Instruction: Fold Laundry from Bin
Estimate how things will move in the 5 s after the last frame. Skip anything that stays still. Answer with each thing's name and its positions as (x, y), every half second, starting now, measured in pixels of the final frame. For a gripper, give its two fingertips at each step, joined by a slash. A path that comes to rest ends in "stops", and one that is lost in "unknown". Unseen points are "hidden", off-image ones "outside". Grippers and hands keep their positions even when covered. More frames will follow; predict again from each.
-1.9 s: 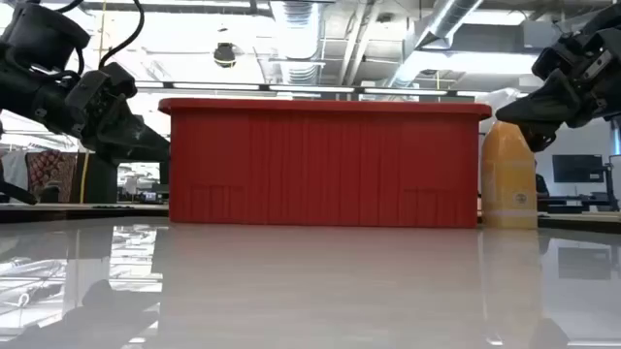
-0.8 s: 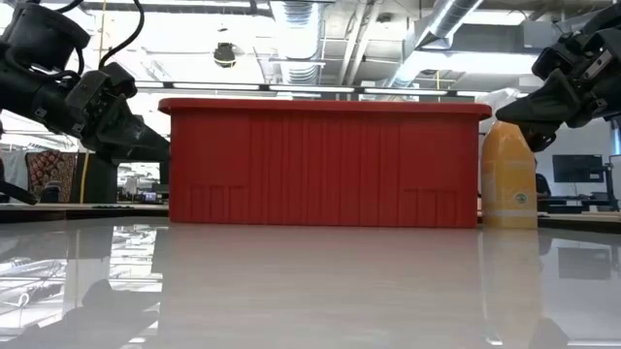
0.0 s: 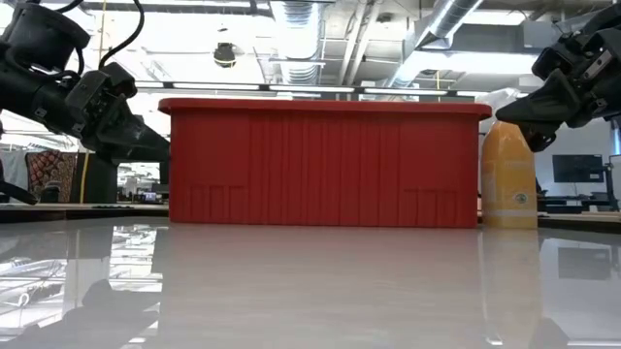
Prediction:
grey trousers: hidden hidden hidden hidden hidden hidden hidden hidden (360, 128) (379, 82) (383, 81)
robot's left gripper: (169, 158)/(167, 147) (169, 158)/(167, 147) (171, 155)/(172, 143) (180, 111)/(170, 90) (217, 80)/(207, 69) (226, 105)/(217, 101) (219, 115)/(209, 109) (210, 125)/(199, 118) (202, 127)/(189, 118) (214, 113)/(206, 103) (199, 125)/(183, 111)
robot's right gripper: (494, 128)/(492, 130) (494, 127)/(492, 130) (494, 127)/(492, 130) (477, 57)/(477, 59) (402, 19)/(402, 21) (358, 106)/(365, 108) (346, 143)/(352, 144) (353, 158)/(353, 158) (350, 47)/(351, 47) outside outside

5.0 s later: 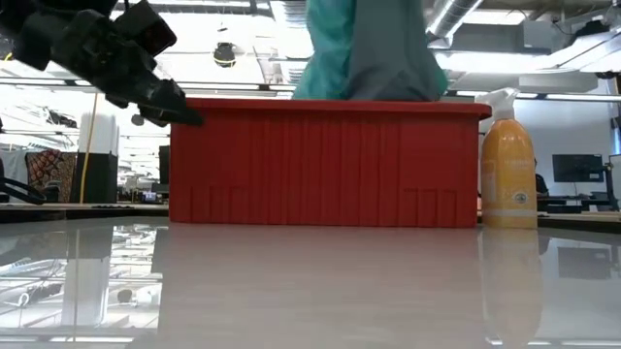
grey trousers: (388, 78) (319, 126) (298, 140) (296, 141) (318, 113) (330, 63) (412, 102) (364, 150) (367, 173) stops
robot's left gripper: (200, 124)/(185, 111) (195, 125)/(177, 112) (198, 128)/(184, 116) (194, 134)/(179, 123) (194, 132)/(178, 119) (199, 127)/(185, 114) (200, 128)/(187, 116) (199, 128)/(187, 116) (199, 129)/(188, 115) (205, 124)/(195, 113) (206, 118)/(196, 102)
robot's right gripper: outside (297, 48)/(302, 54) (341, 74)/(352, 85) (357, 119)/(373, 121) (341, 86)/(343, 86) outside outside outside (423, 92)/(422, 97) (439, 22)/(435, 39) (471, 97)/(448, 107)

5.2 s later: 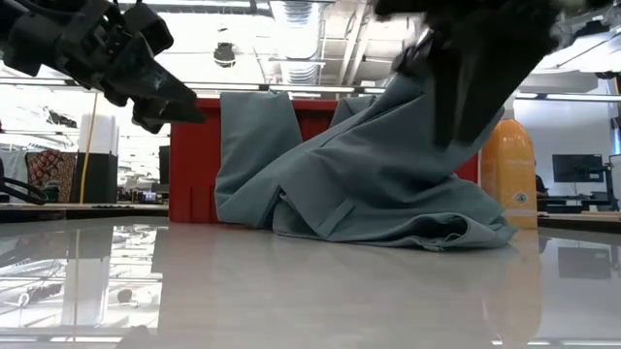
grey trousers: (367, 170) (363, 178) (380, 173) (427, 154) (462, 138) (489, 125) (486, 118) (423, 74) (233, 36) (200, 82) (213, 148)
robot's left gripper: (203, 116)/(192, 98) (145, 112)/(105, 85) (135, 138)/(87, 119) (166, 149)/(128, 129) (305, 116)/(282, 119) (364, 84)/(369, 96) (376, 103)/(375, 105) outside outside outside outside
robot's right gripper: (451, 163)/(430, 167) (466, 254)/(445, 251) (512, 270)/(511, 270) outside outside outside outside outside outside outside outside

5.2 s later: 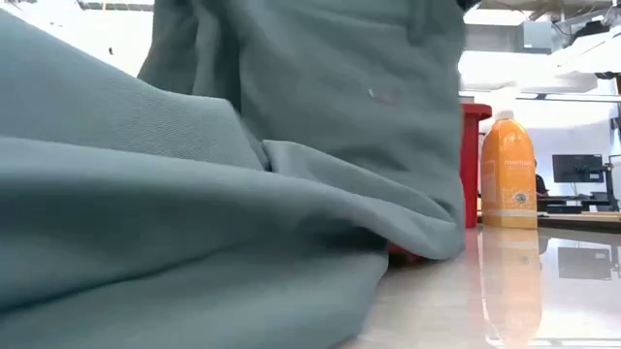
grey trousers: (218, 174) (208, 191) (199, 204) (199, 204) (199, 204) (205, 199) (226, 178) (319, 150) (438, 138) (478, 134) (473, 132)
robot's left gripper: outside (69, 134)/(52, 128) (183, 44)/(168, 31) (219, 120)/(222, 113) (209, 167)/(212, 169) (202, 167)/(202, 167) (225, 16)/(225, 16) outside outside (255, 31)/(245, 20) (296, 136)/(297, 147)
robot's right gripper: (453, 33)/(453, 34) (512, 132)/(510, 133) (508, 183)/(506, 183) (504, 180)/(502, 180) (498, 177)/(496, 178) (498, 173)/(496, 174) outside outside outside outside outside

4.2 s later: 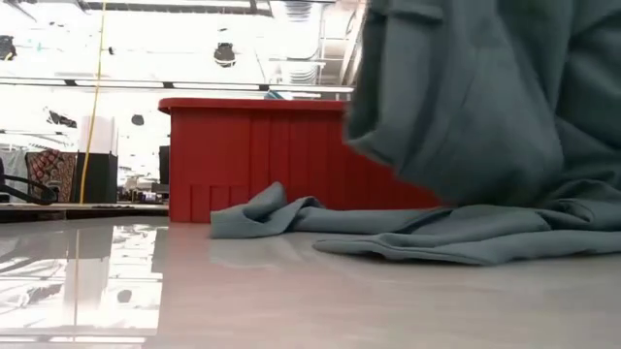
grey trousers: (480, 136) (476, 134) (471, 131) (471, 131) (474, 125) (455, 114) (393, 108) (330, 102) (330, 94) (327, 118) (317, 140)
robot's left gripper: outside (270, 87)/(253, 92) (320, 134)/(327, 137) (332, 105)/(346, 99) (330, 35)/(330, 35) outside outside outside outside outside (82, 17)/(81, 17)

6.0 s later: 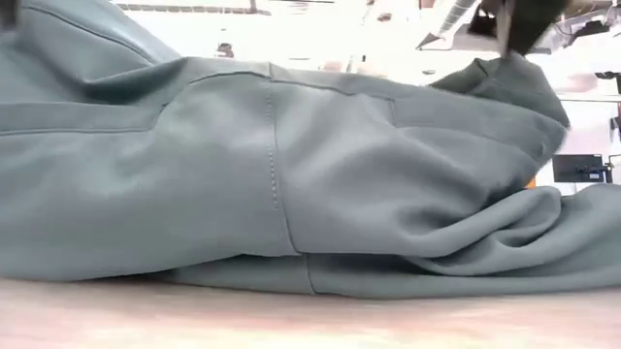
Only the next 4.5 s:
grey trousers: (291, 170) (291, 166) (291, 163) (291, 163) (295, 160) (315, 145) (335, 131) (367, 111) (358, 99) (339, 109)
robot's left gripper: (1, 13)/(0, 13) outside outside outside outside outside outside outside outside outside
robot's right gripper: (533, 75)/(532, 76) (564, 26)/(550, 39) outside/(508, 39) outside/(516, 94) (547, 142)/(468, 129) (495, 84)/(488, 84) outside outside outside outside

